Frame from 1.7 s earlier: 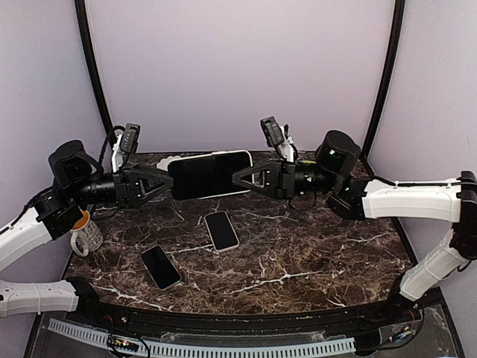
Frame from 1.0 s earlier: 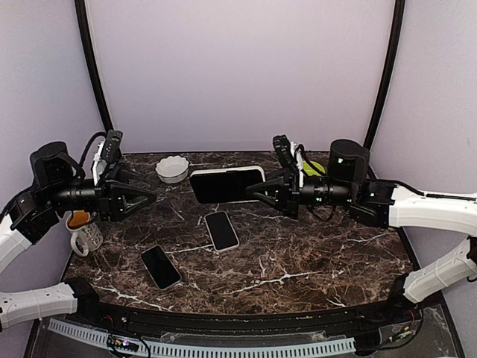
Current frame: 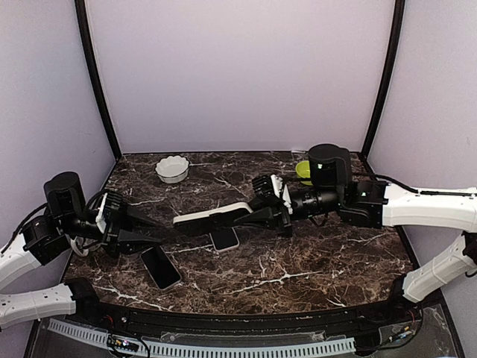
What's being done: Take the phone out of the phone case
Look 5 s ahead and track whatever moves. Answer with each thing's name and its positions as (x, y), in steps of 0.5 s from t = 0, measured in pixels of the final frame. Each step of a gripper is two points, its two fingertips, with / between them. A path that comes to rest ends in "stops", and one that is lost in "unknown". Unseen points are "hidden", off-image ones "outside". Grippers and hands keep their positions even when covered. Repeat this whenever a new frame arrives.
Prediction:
black phone: (212, 220) (211, 220) (209, 221) (209, 223) (209, 225) (208, 224) (204, 223) (202, 224) (203, 224) (215, 244) (227, 244)
off-white phone case: (212, 218) (211, 218) (209, 219) (209, 220) (209, 221) (208, 219) (204, 218) (202, 219) (203, 220) (216, 242) (230, 242)
robot's left gripper: (165, 227)/(162, 242) (174, 231)/(171, 245) (169, 227)/(167, 241) (170, 227)/(169, 240) (171, 226)/(169, 240) (174, 225)/(173, 239) (178, 229)/(177, 240) (179, 228)/(179, 233) (183, 231)/(184, 234) (195, 245)/(195, 249) (208, 240)/(207, 243)
robot's right gripper: (235, 222)/(234, 217) (232, 223)/(231, 218) (231, 223)/(231, 218) (231, 225)/(231, 220) (232, 227)/(231, 222) (231, 227)/(230, 222) (227, 223)/(226, 218) (221, 222)/(220, 217) (232, 223)/(241, 187) (244, 220)/(258, 190) (216, 223)/(232, 194)

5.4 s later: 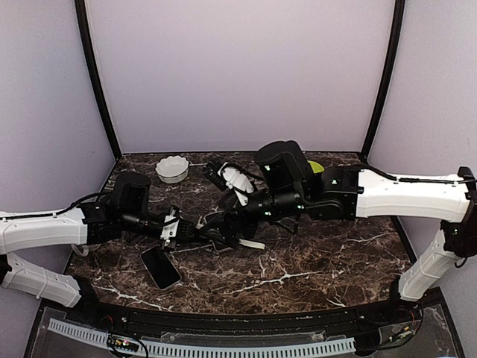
black phone: (225, 241) (225, 240) (224, 239) (224, 239) (222, 239) (219, 240) (216, 241) (216, 243) (219, 244) (212, 221) (207, 208)
off-white phone case: (230, 238) (230, 237) (229, 236) (229, 234) (228, 233) (227, 233) (227, 233) (228, 233) (238, 235) (278, 220) (292, 208)
robot's left gripper: (208, 237)/(207, 240) (208, 237)/(207, 240) (207, 236)/(207, 239) (206, 235)/(206, 238) (204, 234)/(204, 237) (203, 236)/(202, 239) (201, 237)/(200, 240) (200, 237)/(200, 240) (200, 237)/(199, 240) (192, 212)/(192, 216) (189, 208)/(189, 211)
robot's right gripper: (201, 232)/(219, 205) (200, 234)/(217, 211) (198, 226)/(216, 206) (200, 227)/(214, 209) (209, 229)/(220, 214) (219, 235)/(228, 223) (223, 239)/(231, 229) (229, 241)/(234, 235) (244, 242)/(246, 239) (296, 227)/(298, 227) (295, 209)/(297, 210)

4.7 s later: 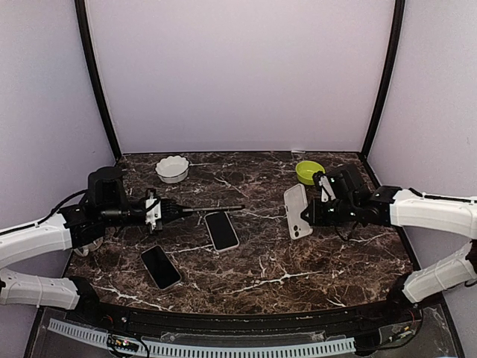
black phone: (208, 209) (207, 208) (208, 213) (209, 218) (210, 221) (211, 225) (211, 225) (215, 225) (236, 224) (269, 222) (285, 225)
off-white phone case: (298, 212) (284, 204) (286, 202) (291, 202) stops
robot's left gripper: (190, 209)/(190, 213) (188, 209)/(188, 212) (189, 210)/(189, 213) (193, 224)/(193, 227) (194, 226)/(194, 230) (194, 227)/(194, 230) (194, 226)/(194, 229) (194, 228)/(194, 231) (193, 197)/(193, 238) (187, 187)/(193, 228) (186, 185)/(193, 226)
robot's right gripper: (303, 215)/(305, 215) (285, 199)/(289, 200) (309, 194)/(327, 198) (292, 202)/(303, 187) (246, 237)/(250, 210) (236, 232)/(238, 219) (236, 232)/(237, 222) (236, 231)/(236, 228) (245, 232)/(246, 229) (281, 224)/(283, 223) (294, 227)/(295, 228)

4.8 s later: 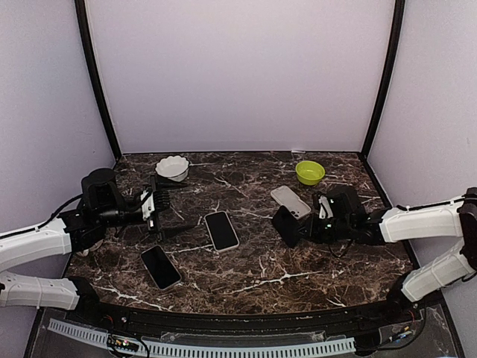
black phone: (287, 227) (282, 223) (278, 213) stops
robot's left gripper: (186, 185)/(193, 226) (186, 185)/(193, 226) (186, 185)/(193, 226) (186, 185)/(193, 226) (186, 186)/(193, 226) (185, 185)/(192, 225) (173, 172)/(188, 210) (147, 151)/(173, 180) (142, 149)/(169, 176) stops
robot's right gripper: (295, 231)/(297, 231) (292, 225)/(293, 226) (290, 215)/(290, 217) (289, 205)/(289, 212) (292, 212)/(294, 223) (288, 207)/(297, 219) (272, 202)/(293, 205) (223, 222)/(254, 218) (212, 242)/(241, 234) stops

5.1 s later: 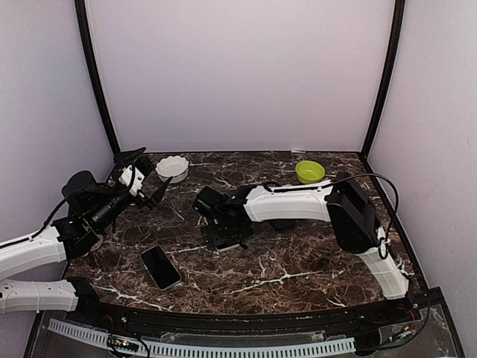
phone in pink case: (221, 230) (222, 230) (231, 213) (240, 193) (245, 180) (239, 181) (234, 182) (230, 181) (229, 179) (229, 179) (226, 175)
robot's left gripper: (144, 149)/(170, 177) (146, 150)/(172, 179) (165, 158)/(186, 189) (178, 144)/(198, 158) (202, 167)/(213, 166) (218, 172)/(222, 169) (220, 170)/(221, 169) (210, 167)/(211, 168) (208, 165)/(208, 166) (207, 165)/(206, 166) (201, 165)/(201, 166)
robot's right gripper: (212, 243)/(239, 234) (215, 241)/(236, 233) (230, 241)/(250, 229) (240, 208)/(261, 192) (241, 196)/(261, 177) (234, 203)/(253, 181) (231, 196)/(258, 171) (252, 177)/(277, 158) (254, 198)/(262, 175) (243, 202)/(242, 192) (245, 196)/(241, 186)

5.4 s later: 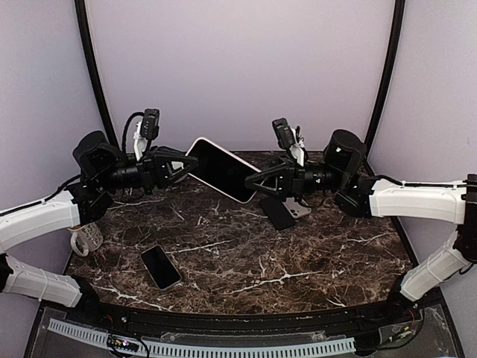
phone in pink case: (223, 170) (222, 163) (221, 165) (226, 173) (243, 186) (252, 212) (241, 224) (234, 225) (231, 225) stops
robot's left gripper: (197, 159)/(197, 160) (194, 154)/(193, 156) (193, 153)/(193, 155) (182, 149)/(185, 163) (182, 160)/(191, 192) (198, 188)/(194, 220) (198, 211)/(191, 235) (197, 219)/(192, 237) (201, 227)/(198, 237) stops
robot's right gripper: (246, 182)/(242, 175) (240, 180)/(238, 176) (236, 174)/(235, 172) (239, 175)/(240, 173) (266, 175)/(267, 172) (265, 215)/(265, 211) (254, 226)/(253, 222) (249, 226)/(248, 222) (243, 230)/(242, 226) stops

